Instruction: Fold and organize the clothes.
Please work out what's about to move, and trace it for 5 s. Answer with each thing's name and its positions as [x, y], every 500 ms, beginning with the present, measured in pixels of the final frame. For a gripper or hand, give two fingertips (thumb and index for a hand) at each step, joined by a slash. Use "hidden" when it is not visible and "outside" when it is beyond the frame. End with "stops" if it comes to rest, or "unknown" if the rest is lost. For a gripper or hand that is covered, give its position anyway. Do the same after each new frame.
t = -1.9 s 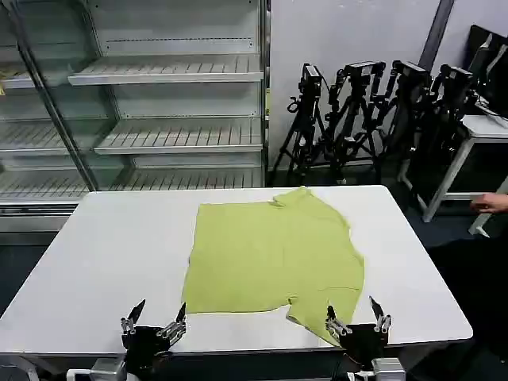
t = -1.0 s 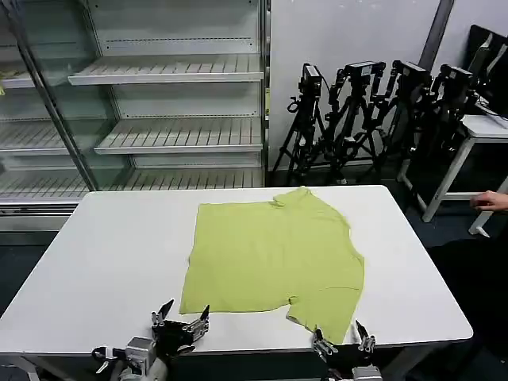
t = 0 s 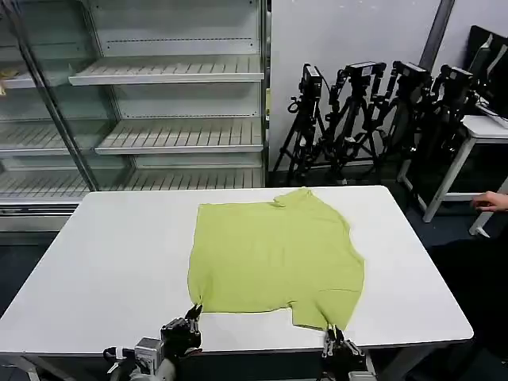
robot's left gripper: [199, 306]/[200, 306] [192, 304]/[193, 304] [182, 293]/[182, 293] [192, 284]/[193, 284] [195, 276]/[196, 276] [182, 268]/[210, 273] [176, 267]/[205, 272] [169, 272]/[197, 275] [189, 279]/[189, 279] [189, 284]/[190, 284] [182, 291]/[183, 291]
robot's right gripper: [332, 324]/[332, 324] [346, 309]/[346, 309] [353, 286]/[353, 286] [341, 265]/[341, 265] [330, 250]/[330, 250] [319, 255]/[331, 250] [317, 258]/[344, 249] [336, 270]/[365, 265] [350, 280]/[350, 280] [350, 284]/[350, 284] [356, 291]/[356, 291]

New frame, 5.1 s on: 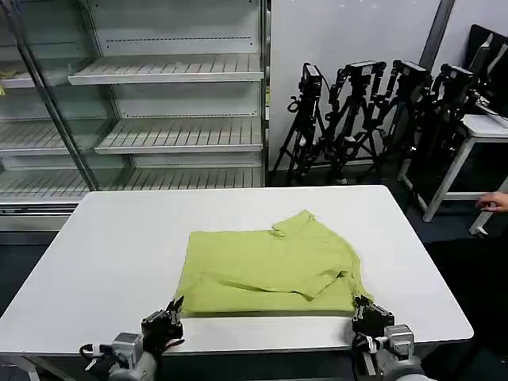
lime green T-shirt: [272, 268] [268, 283] stops
human hand: [483, 210]/[476, 206] [479, 214]/[472, 211] [478, 219]/[471, 215] [478, 220]/[471, 217] [479, 215]/[472, 213] [480, 213]/[473, 210] [479, 214]/[473, 211] [478, 216]/[472, 212] [478, 217]/[471, 213] [478, 219]/[471, 215] [479, 221]/[471, 217]
robot's left gripper: [180, 295]/[181, 295] [151, 310]/[184, 313] [140, 292]/[173, 294] [155, 269]/[184, 271] [172, 248]/[198, 250] [178, 233]/[203, 236] [194, 239]/[195, 239] [193, 244]/[194, 244] [193, 234]/[193, 234] [187, 232]/[188, 232] [182, 242]/[183, 242]
robot's right gripper: [356, 293]/[356, 293] [342, 293]/[374, 286] [332, 266]/[363, 260] [310, 233]/[337, 229] [298, 220]/[323, 216] [295, 216]/[318, 212] [304, 219]/[304, 219] [302, 219]/[302, 219] [303, 210]/[303, 210] [311, 201]/[311, 201] [322, 214]/[322, 214]

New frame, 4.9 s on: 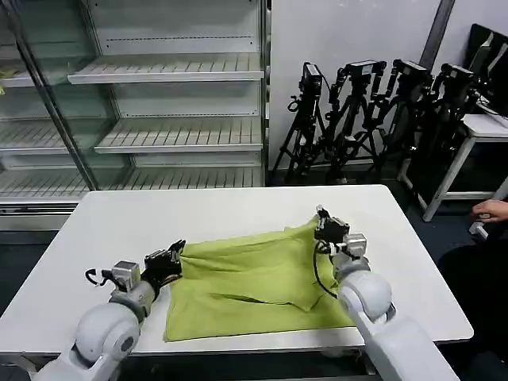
lime green T-shirt: [265, 283] [265, 291] [266, 299] [267, 301] [268, 301] [269, 301] [241, 297] [206, 292] [209, 289] [230, 288] [237, 288]
robot's left gripper: [183, 238]/[184, 239] [185, 261]/[186, 261] [170, 271]/[199, 278] [164, 277]/[194, 280] [169, 290]/[198, 288] [186, 293]/[187, 293] [181, 291]/[182, 291] [125, 270]/[126, 270] [130, 244]/[131, 244] [192, 237]/[193, 237] [238, 249]/[241, 246]
robot's right gripper: [320, 209]/[320, 209] [328, 234]/[328, 234] [319, 261]/[347, 256] [325, 267]/[354, 263] [335, 273]/[365, 270] [336, 275]/[367, 273] [338, 275]/[369, 273] [338, 273]/[369, 272] [339, 280]/[370, 279] [345, 284]/[376, 283] [345, 285]/[376, 284]

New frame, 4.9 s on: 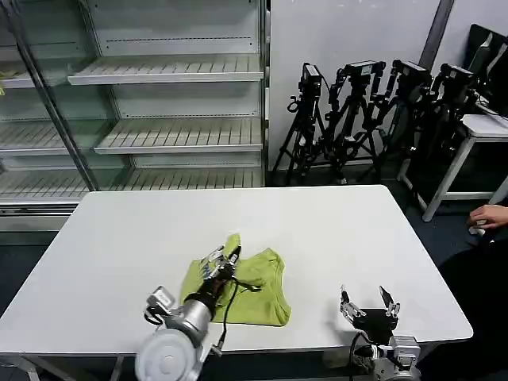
lime green T-shirt: [237, 288] [239, 290] [239, 290] [239, 290] [239, 290] [239, 290] [242, 289] [246, 289] [246, 288] [208, 284] [124, 268]
human hand: [476, 227]/[468, 224] [476, 227]/[468, 224] [475, 225]/[468, 221] [478, 218]/[470, 215] [480, 213]/[472, 210] stops
robot's left gripper: [232, 247]/[233, 246] [246, 254]/[264, 242] [225, 250]/[244, 239] [192, 264]/[214, 255] [198, 272]/[220, 265] [189, 276]/[213, 269] [199, 283]/[220, 272] [216, 275]/[217, 274] [216, 274]/[217, 274] [196, 269]/[197, 268] [91, 237]/[92, 237]
robot's right gripper: [345, 284]/[377, 283] [346, 284]/[378, 283] [343, 281]/[374, 281] [339, 281]/[370, 280] [346, 281]/[378, 281] [347, 281]/[380, 281] [347, 281]/[380, 281] [349, 281]/[382, 282] [350, 280]/[382, 281] [347, 278]/[379, 279] [335, 269]/[366, 269]

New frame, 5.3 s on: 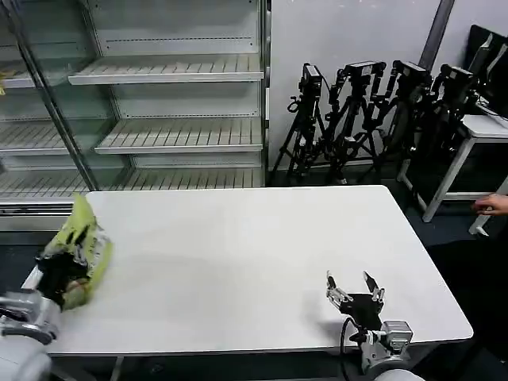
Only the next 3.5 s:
lime green T-shirt: [77, 253] [129, 277] [178, 276] [221, 270] [236, 268] stops
robot's left gripper: [77, 222]/[78, 223] [159, 258]/[161, 258] [213, 262]/[214, 263] [248, 252]/[270, 258] [264, 241]/[291, 245] [199, 231]/[228, 232] [143, 243]/[176, 243] [135, 251]/[170, 251]
robot's right gripper: [331, 269]/[362, 269] [333, 271]/[364, 271] [335, 275]/[366, 275] [339, 273]/[371, 272] [334, 269]/[366, 267] [323, 261]/[354, 257] [313, 259]/[346, 254] [318, 259]/[351, 255]

